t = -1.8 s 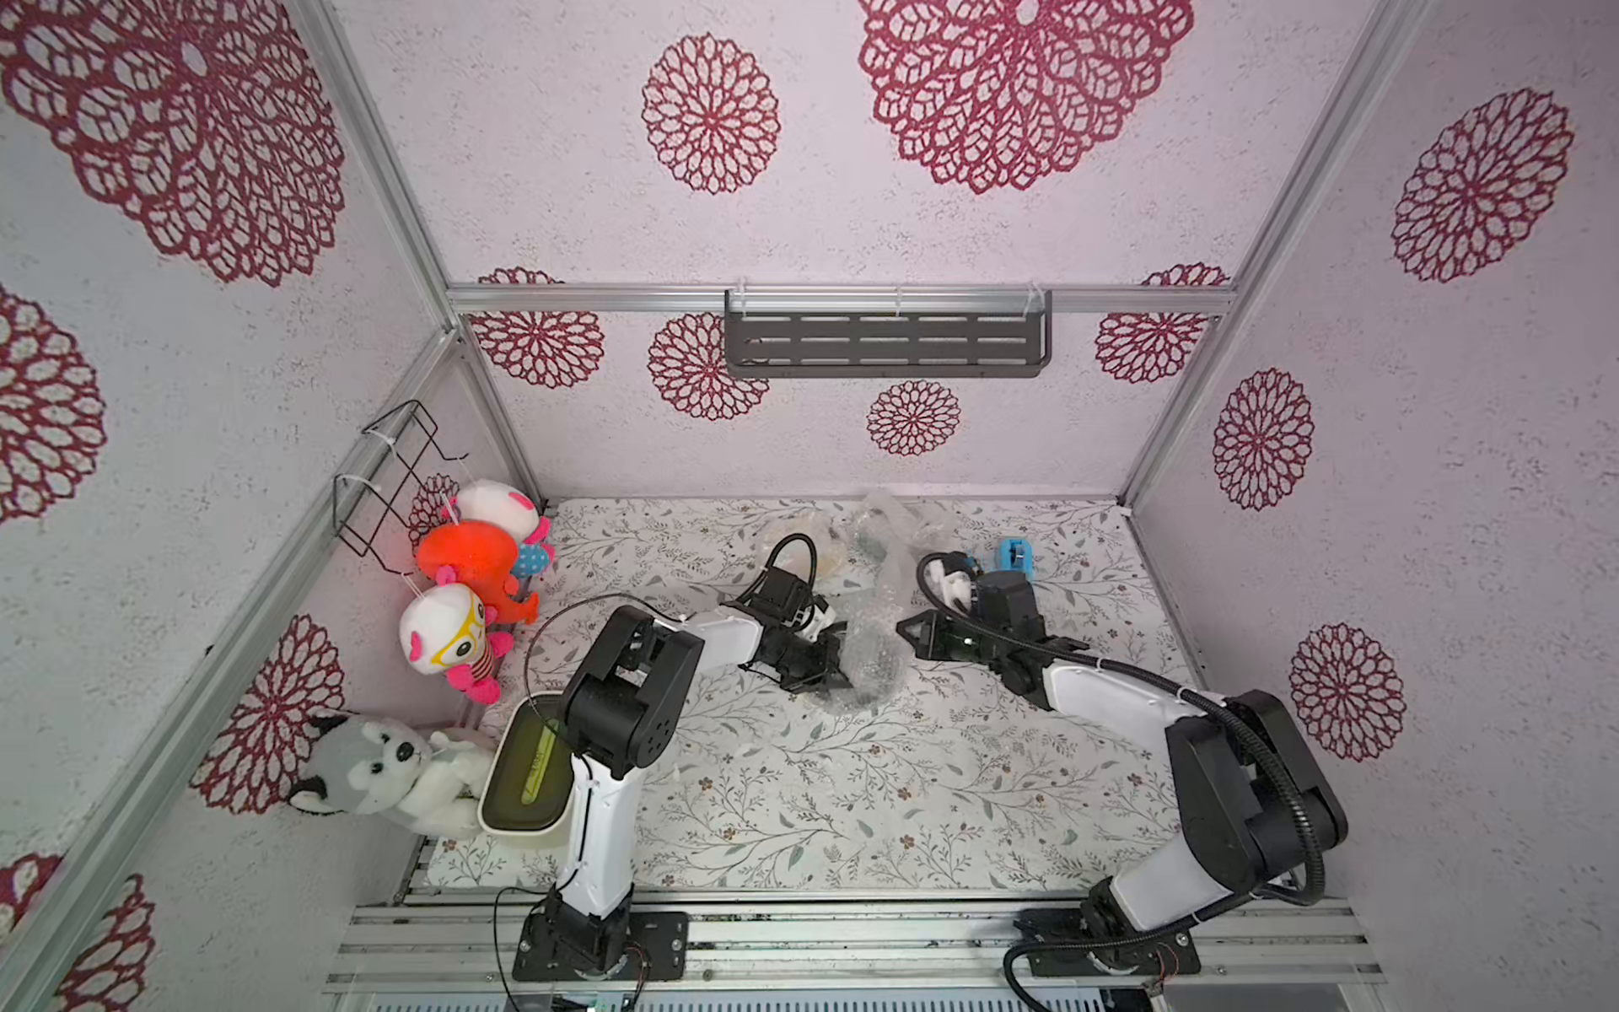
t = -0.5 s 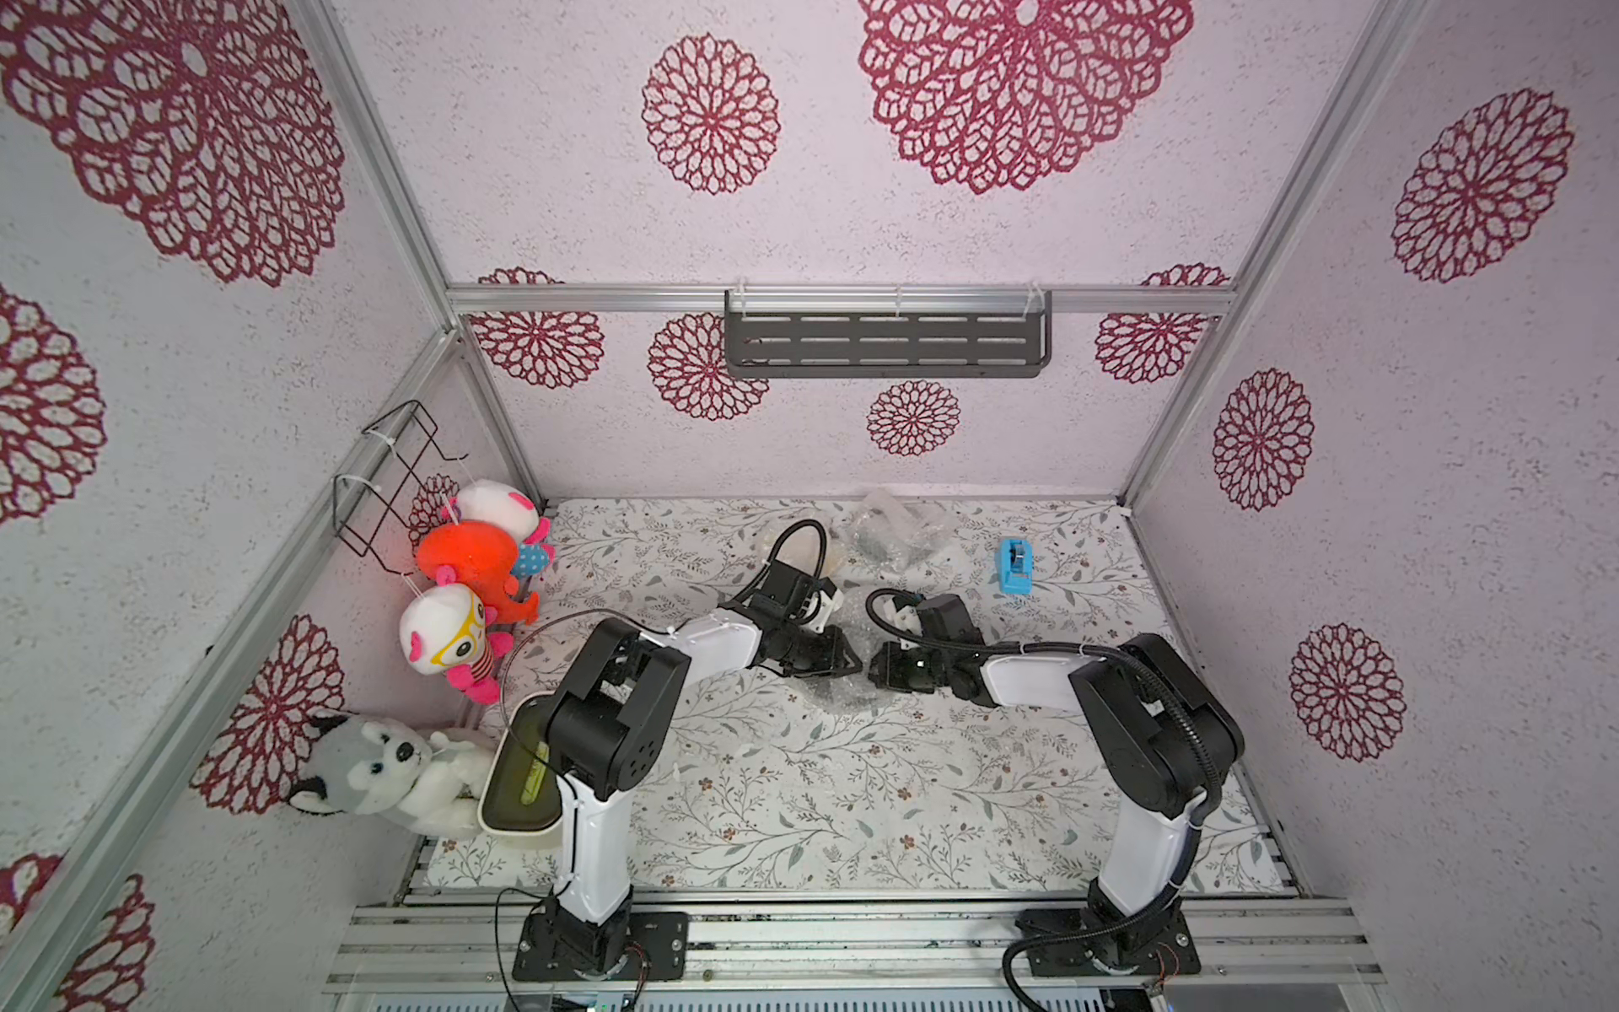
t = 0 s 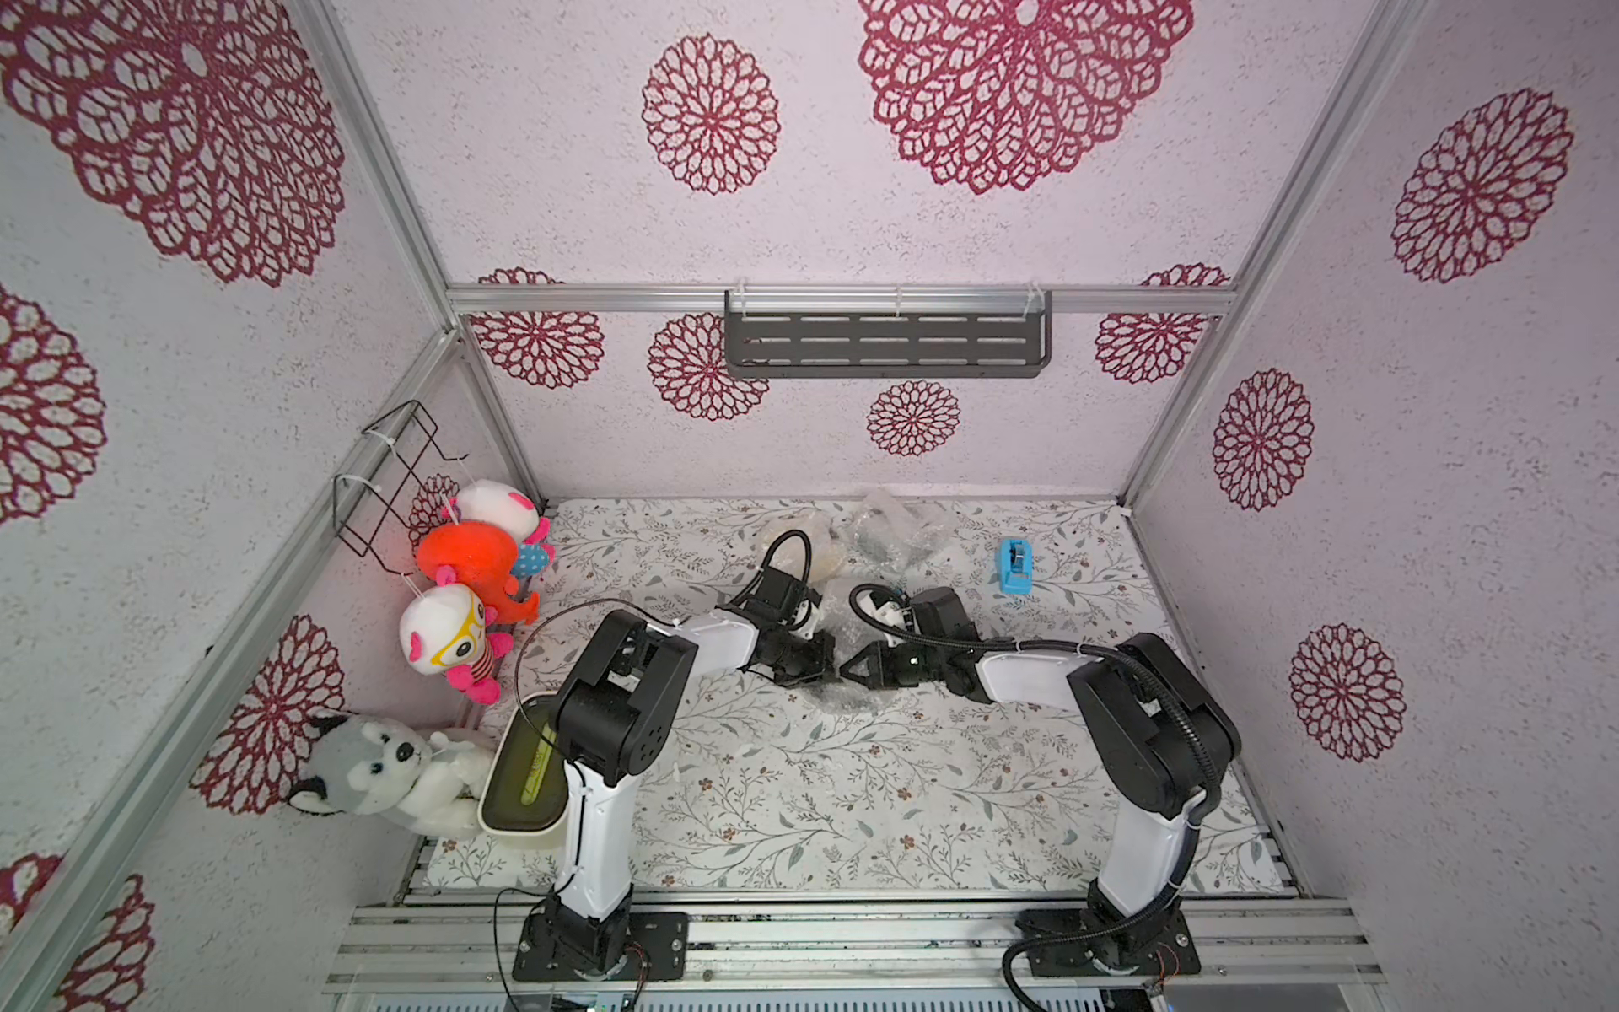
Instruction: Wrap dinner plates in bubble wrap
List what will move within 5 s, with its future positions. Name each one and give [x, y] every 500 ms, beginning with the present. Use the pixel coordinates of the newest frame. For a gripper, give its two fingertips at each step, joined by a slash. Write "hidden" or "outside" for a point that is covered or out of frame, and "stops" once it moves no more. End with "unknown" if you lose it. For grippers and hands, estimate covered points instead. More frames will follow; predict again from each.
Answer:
grey plate: [850, 670] [850, 670] [850, 670] [850, 670] [853, 673] [855, 676] [853, 678] [840, 688] [830, 693] [830, 701] [837, 706]
robot's left gripper: [842, 677]/[844, 677] [824, 673]/[853, 660] [828, 677]/[851, 664] [843, 651]/[865, 646] [833, 669]/[837, 667] [833, 670]/[835, 669] [833, 679]/[835, 679] [818, 689]/[831, 682] [864, 626]/[872, 623] [841, 688]/[842, 687] [843, 685]/[844, 685]
robot's right gripper: [840, 673]/[841, 673] [840, 691]/[841, 691] [839, 690]/[840, 690] [838, 690]/[839, 690] [884, 636]/[913, 639] [856, 629]/[864, 627] [857, 662]/[858, 660] [858, 691]/[857, 689] [857, 690]/[857, 688] [860, 688]/[860, 666] [853, 649]/[870, 639]

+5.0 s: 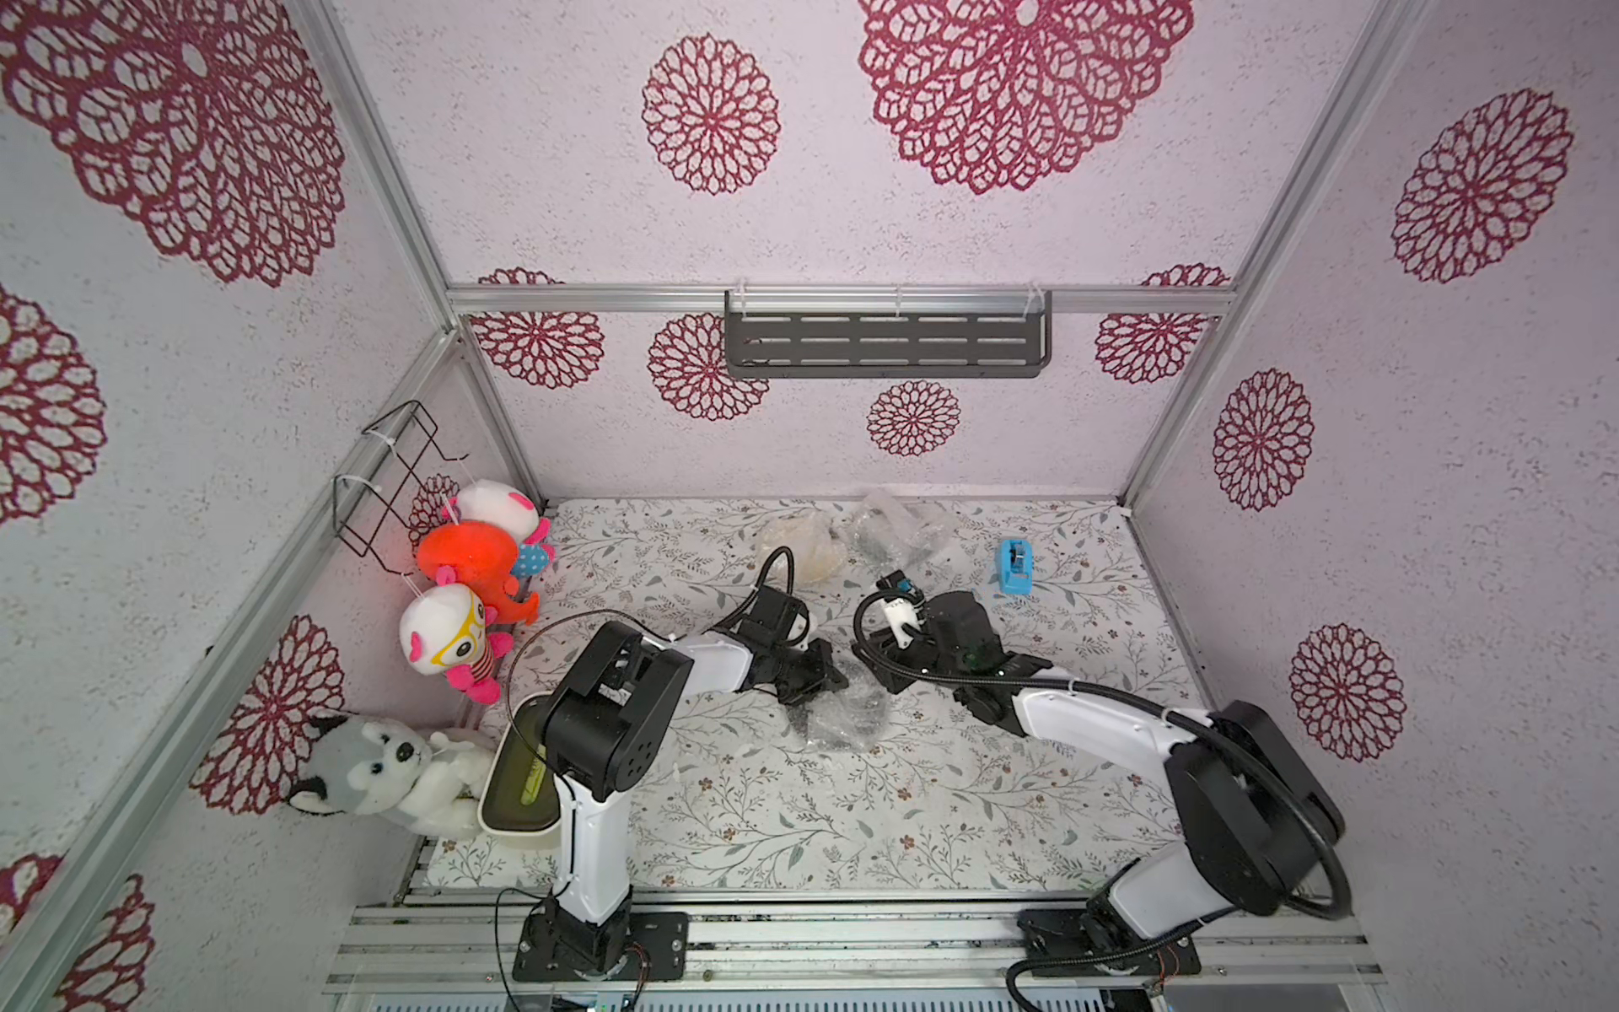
clear bubble wrap sheet: [837, 683] [832, 685] [829, 685] [827, 683] [829, 685] [838, 695] [855, 700] stops
robot's left gripper: [843, 685]/[844, 685] [842, 686]/[847, 684] [735, 631]/[774, 607] [755, 627]/[783, 616] [778, 620]/[779, 620] [845, 657]/[846, 657] [869, 698]/[869, 698] [868, 716]/[869, 716] [875, 716]/[876, 716] stops
robot's right gripper: [853, 649]/[870, 639] [835, 712]/[844, 707] [837, 710]/[845, 706] [838, 708]/[845, 705] [839, 706]/[846, 704] [842, 701]/[849, 701] [858, 694]/[871, 700] [914, 639]/[928, 647] [906, 732]/[913, 735] [907, 677]/[921, 687] [878, 693]/[890, 702]

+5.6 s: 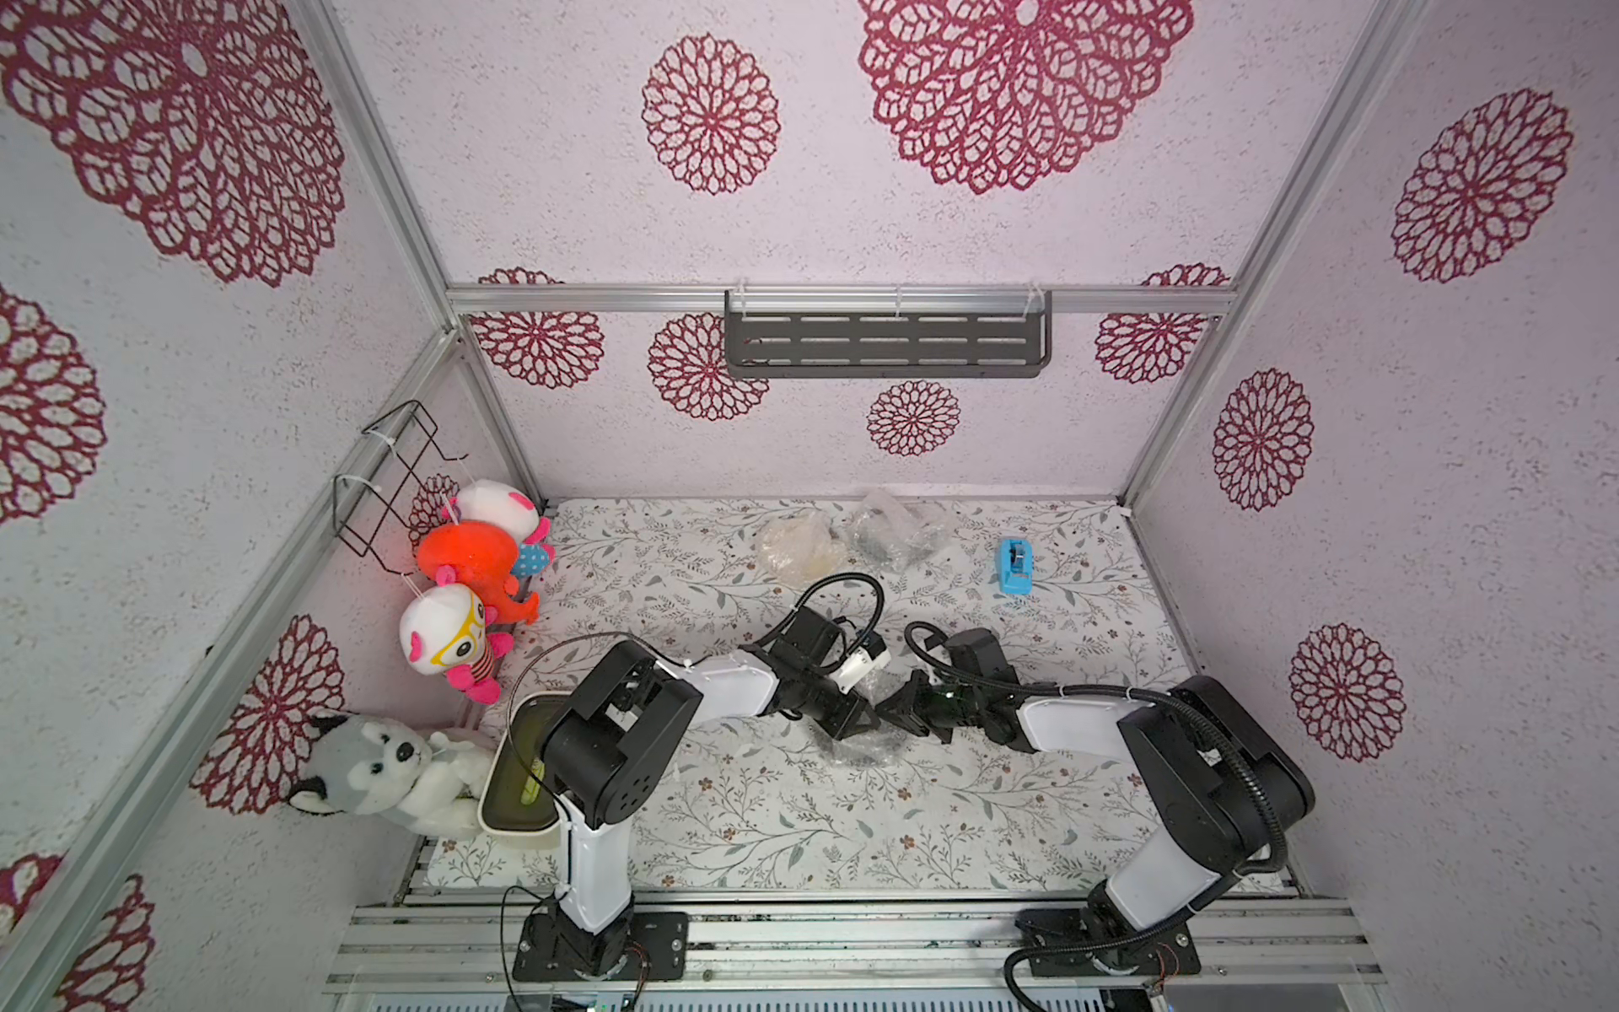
robot's left gripper: [871, 719]/[877, 725] [841, 685]/[891, 691] [865, 761]/[912, 779] [844, 753]/[896, 766] [818, 711]/[869, 711] [851, 646]/[866, 644] [853, 695]/[854, 695] [853, 698]/[854, 698] [866, 676]/[879, 675] [878, 715]/[885, 714] [873, 743]/[874, 743]
robot's right gripper: [876, 712]/[877, 713] [889, 715]/[890, 717] [889, 712]/[890, 713] [889, 706]/[890, 707] [889, 704]/[890, 705] [888, 703]/[889, 704] [889, 700]/[890, 701] [874, 631]/[882, 634] [891, 691]/[897, 695] [895, 692]/[900, 696] [902, 687]/[911, 694]

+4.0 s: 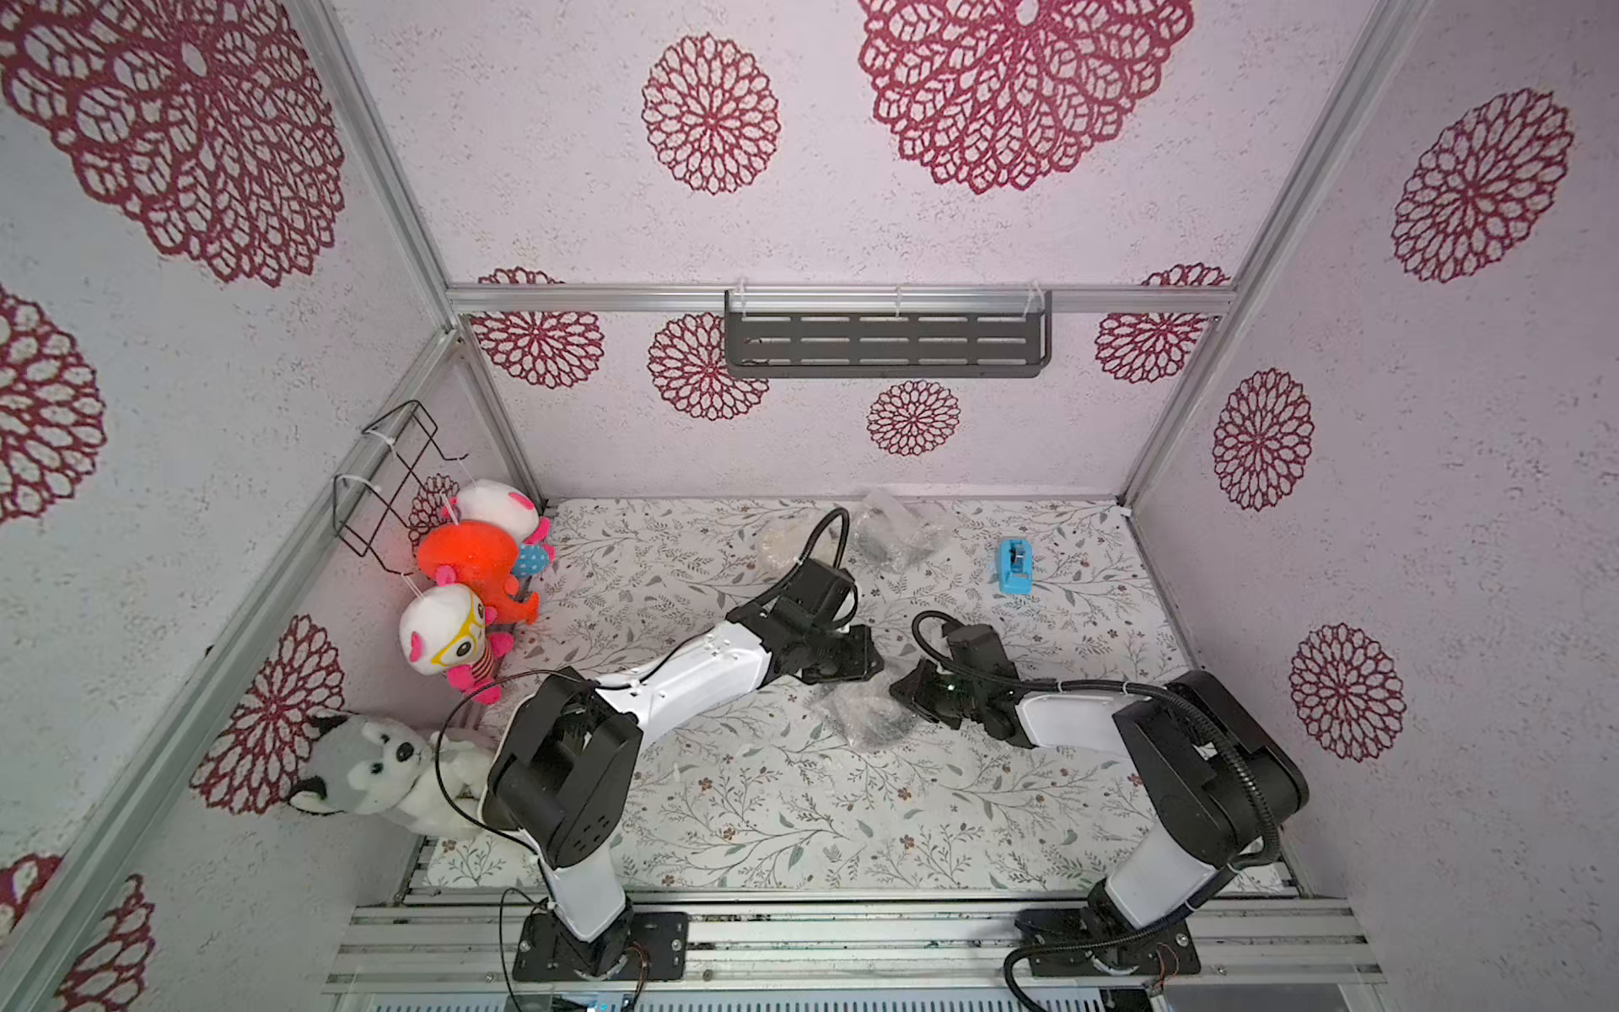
robot's left gripper: [872, 668]/[884, 666] [879, 720]/[885, 719] [873, 743]/[874, 743] [866, 738]/[867, 738] [866, 728]/[867, 728] stops
robot's right gripper: [890, 691]/[897, 695] [895, 692]/[900, 697] [905, 683]/[916, 691] [1023, 609]/[1079, 637] [1037, 572]/[1067, 582] [1022, 564]/[1038, 569] [1016, 559]/[1029, 562] stops

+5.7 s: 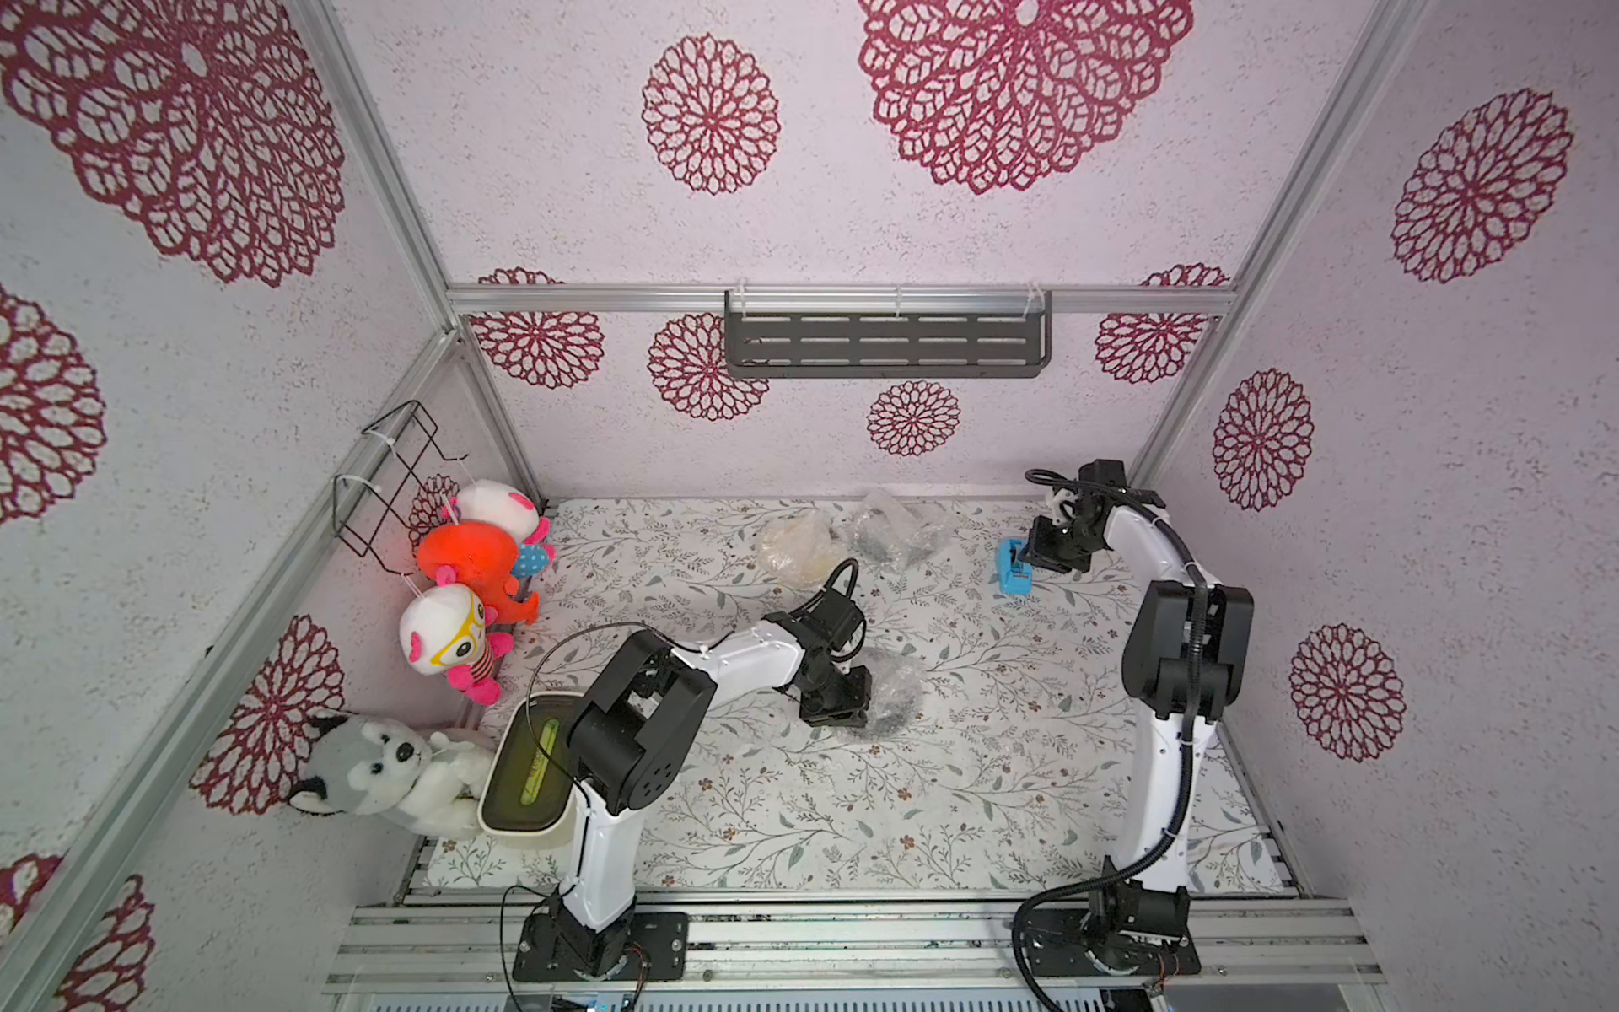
robot's right gripper: [1022, 556]/[1033, 560] [1017, 565]/[1028, 568] [1016, 566]/[1018, 567] [1019, 563]/[1020, 564] [1022, 545]/[1022, 546] [1030, 550]/[1042, 556] [1010, 563]/[1022, 567] [1013, 566]/[1014, 567] [1010, 564]/[1011, 565] [1021, 560]/[1022, 561] [1030, 588]/[1031, 589]

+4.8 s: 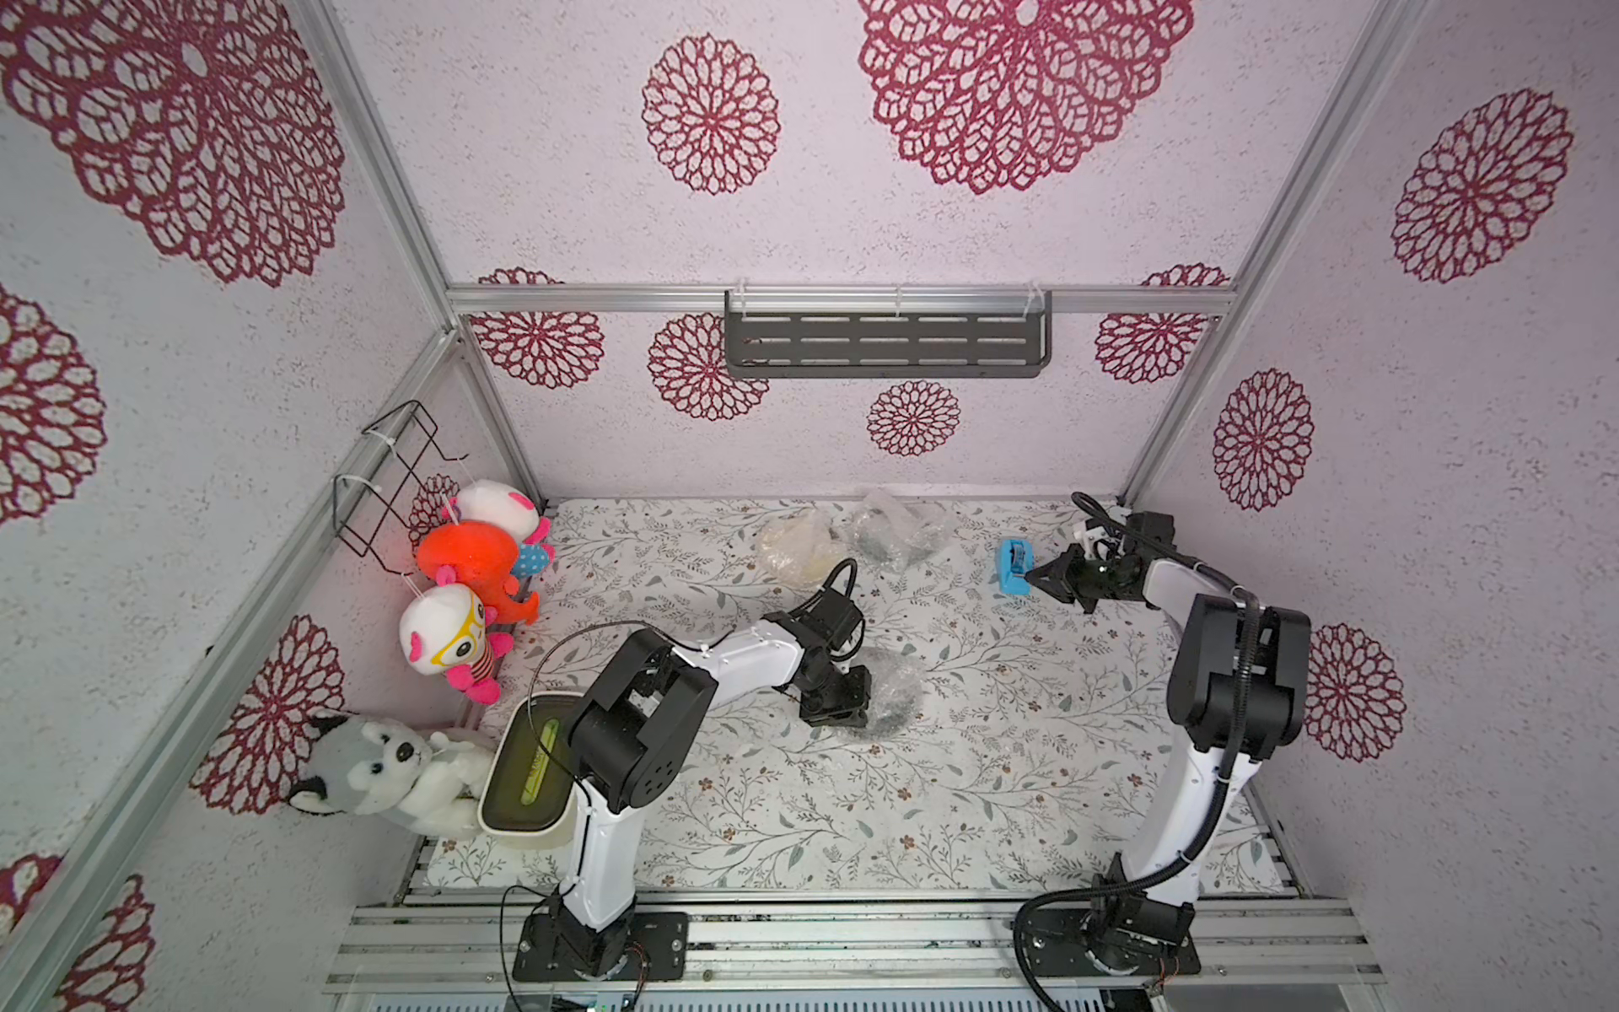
robot's right gripper: [1027, 575]/[1028, 576] [1030, 621]/[1030, 622] [1029, 658]/[1030, 659] [1025, 677]/[1034, 686] [1042, 635]/[1072, 654] [1017, 583]/[1031, 591] [1014, 580]/[1021, 585] [1015, 586]/[1016, 586] [1017, 588]/[1017, 589] stops

